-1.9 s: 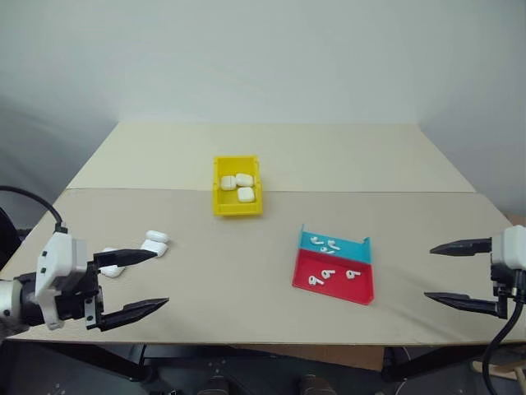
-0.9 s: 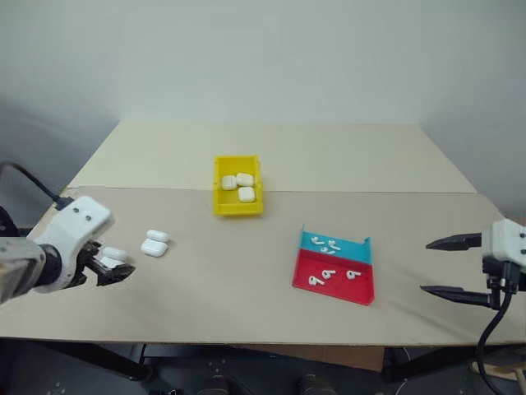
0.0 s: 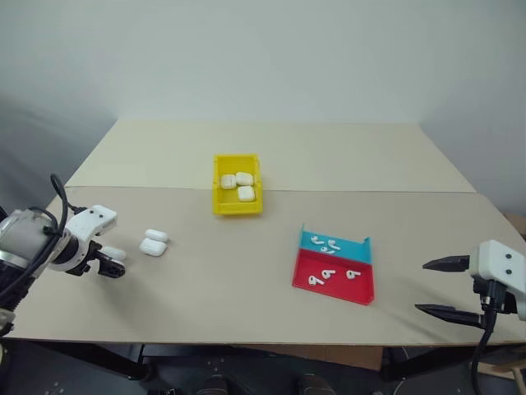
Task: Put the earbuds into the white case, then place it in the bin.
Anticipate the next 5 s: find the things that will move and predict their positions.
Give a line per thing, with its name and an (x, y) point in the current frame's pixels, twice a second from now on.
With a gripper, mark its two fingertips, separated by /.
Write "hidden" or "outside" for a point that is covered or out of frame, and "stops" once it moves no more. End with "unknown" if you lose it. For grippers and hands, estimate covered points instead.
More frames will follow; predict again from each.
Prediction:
white earbud charging case: (113, 261) (113, 261) (115, 260) (136, 257) (185, 251) (235, 244) (247, 253) (242, 263) (239, 262) stops
left gripper: (101, 249)/(125, 271) (102, 251)/(125, 272) (104, 255)/(126, 271) (126, 253)/(147, 269) (176, 245)/(200, 265) (227, 237)/(252, 260) (239, 244)/(264, 271) (235, 252)/(259, 280) (231, 251)/(255, 278) stops
right gripper: (422, 267)/(415, 305) (424, 266)/(416, 304) (426, 268)/(418, 306) (416, 264)/(410, 304) (390, 255)/(389, 295) (364, 245)/(367, 287) (346, 253)/(351, 284) (334, 259)/(337, 280) (329, 263)/(332, 280) (326, 265)/(330, 281) (325, 267)/(328, 279)

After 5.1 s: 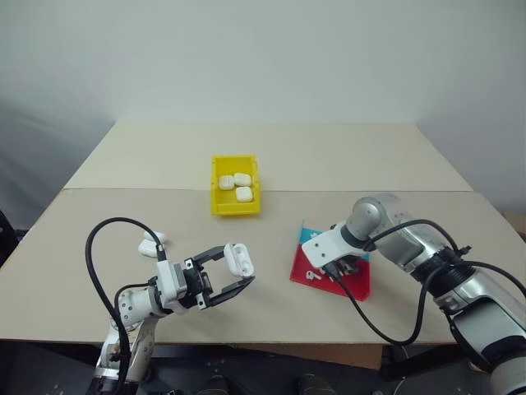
white earbud charging case: (238, 260) (238, 260) (238, 260) (238, 260) (240, 257) (243, 254) (246, 250) (262, 241) (279, 237) (289, 236) (289, 237)
white earbud: (328, 273) (328, 273) hidden hidden hidden hidden (325, 240) (319, 217) (308, 209) (298, 210) (295, 218)
left gripper: (231, 249)/(255, 276) (231, 249)/(254, 276) (231, 249)/(254, 276) (231, 249)/(254, 276) (233, 247)/(257, 274) (236, 243)/(260, 271) (238, 239)/(264, 267) (255, 229)/(282, 262) (272, 224)/(299, 263) (283, 222)/(309, 264) (282, 224)/(308, 265)
right gripper: (325, 267)/(327, 278) (324, 269)/(325, 276) (325, 268)/(326, 275) (325, 267)/(327, 274) (325, 258)/(327, 266) (323, 247)/(325, 256) (321, 235)/(323, 246) (317, 210)/(315, 222) (305, 200)/(303, 215) (294, 199)/(291, 215) (292, 206)/(289, 224)

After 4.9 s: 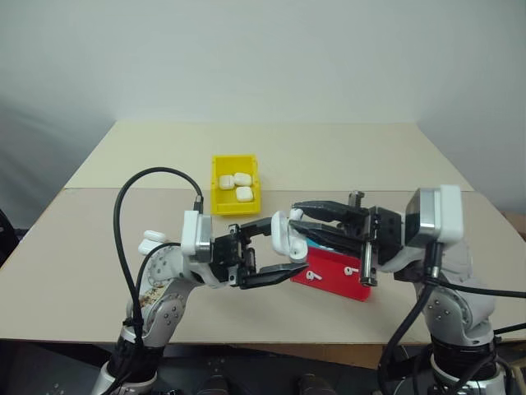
white earbud charging case: (289, 237) (288, 239) (274, 253) (260, 267) (253, 274) (254, 273) (255, 273) (256, 273) (256, 271) (256, 273) (258, 264)
white earbud: (295, 216) (293, 226) (279, 241) (265, 256) (257, 264) (259, 263) (259, 263) (260, 262) (260, 260) (260, 263) (263, 254)
white earbud: hidden hidden hidden hidden (331, 240) (331, 240) (331, 240) (331, 240) (331, 240) (331, 240) (338, 221)
left gripper: (283, 223)/(309, 265) (281, 225)/(306, 267) (269, 239)/(290, 279) (256, 252)/(275, 290) (249, 259)/(266, 296) (250, 258)/(268, 295) (251, 258)/(268, 294) (252, 257)/(269, 294) (252, 256)/(270, 292) (251, 259)/(269, 294) (254, 250)/(273, 286)
right gripper: (292, 206)/(288, 222) (293, 209)/(290, 232) (309, 217)/(307, 235) (324, 224)/(323, 238) (331, 230)/(331, 241) (331, 233)/(331, 243) (332, 235)/(332, 244) (331, 235)/(331, 244) (331, 235)/(331, 243) (330, 235)/(330, 243) (338, 215)/(337, 223)

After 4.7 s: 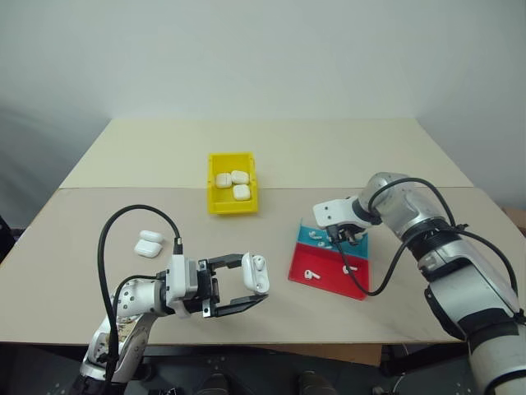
white earbud charging case: (256, 273) (260, 258) (264, 242) (275, 229) (291, 225) (291, 226) (290, 227) (290, 228) (296, 227) (300, 227) (295, 225)
white earbud: (260, 263) (265, 248) (270, 232) (281, 218) (296, 216) (296, 217) (296, 218) (296, 219) (301, 218) (306, 216) hidden
white earbud: (331, 240) (343, 208) (355, 176) (354, 169) (309, 217) (304, 224) (300, 230) (298, 235) (303, 233) (306, 232) hidden
left gripper: (251, 259)/(269, 295) (255, 245)/(275, 281) (259, 230)/(281, 267) (270, 217)/(292, 256) (286, 213)/(304, 253) (286, 214)/(304, 254) (285, 215)/(304, 256) (285, 216)/(304, 257) (290, 215)/(310, 252) (293, 214)/(312, 250) (289, 211)/(306, 247)
right gripper: (330, 235)/(330, 243) (343, 201)/(341, 210) (356, 168)/(351, 177) (356, 160)/(349, 171) (311, 206)/(306, 221) (305, 212)/(300, 229) (302, 216)/(297, 236) (301, 225)/(298, 246) (281, 212)/(279, 224) (266, 205)/(265, 209) (291, 183)/(291, 188)

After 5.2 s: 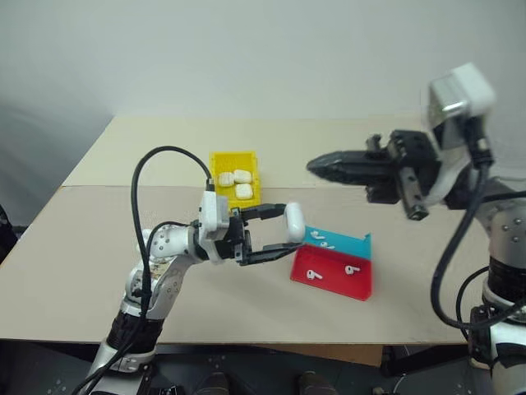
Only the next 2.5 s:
white earbud charging case: (293, 223) (245, 125) (239, 151) (233, 177) (228, 197) (228, 197)
left gripper: (288, 208)/(303, 244) (235, 124)/(260, 134) (221, 138)/(247, 154) (207, 151)/(234, 173) (183, 181)/(206, 212) (145, 244)/(159, 285)
right gripper: (307, 165)/(307, 169) (344, 155)/(344, 159) (355, 184)/(355, 188) (365, 213)/(365, 216) (393, 247)/(393, 250) (431, 278)/(431, 281)

